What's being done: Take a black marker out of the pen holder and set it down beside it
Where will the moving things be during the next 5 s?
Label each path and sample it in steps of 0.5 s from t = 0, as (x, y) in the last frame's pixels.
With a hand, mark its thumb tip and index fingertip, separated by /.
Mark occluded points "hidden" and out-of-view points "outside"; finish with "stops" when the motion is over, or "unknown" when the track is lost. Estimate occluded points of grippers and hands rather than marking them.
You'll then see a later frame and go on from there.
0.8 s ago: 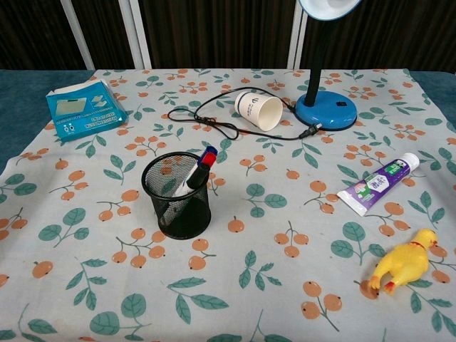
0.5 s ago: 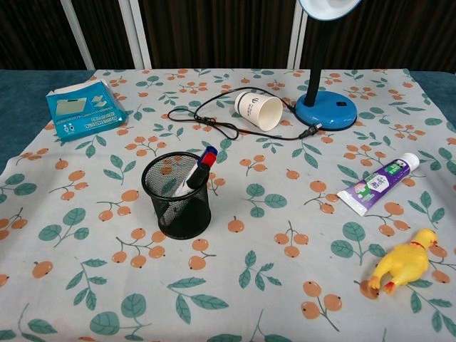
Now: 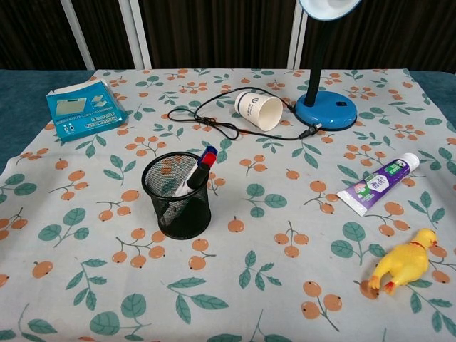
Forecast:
silver and black robot hand: outside outside outside (93, 177)/(135, 138) (144, 184)/(175, 155) (163, 197)/(193, 171) (175, 205)/(204, 180) (180, 202)/(204, 178) (179, 195)/(196, 178) (180, 191)/(188, 181) (180, 190)/(189, 180)

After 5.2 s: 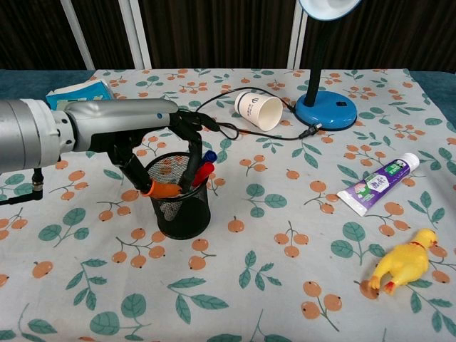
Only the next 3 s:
black-capped white marker: (183, 194) (179, 155) (119, 84) (90, 88) (116, 127) (140, 151) (148, 157)
silver and black robot hand: (181, 190)/(190, 180) (165, 140)/(174, 126) (99, 63)/(106, 48) (67, 67)/(75, 50) (95, 106)/(114, 82) (100, 101)/(128, 56) outside

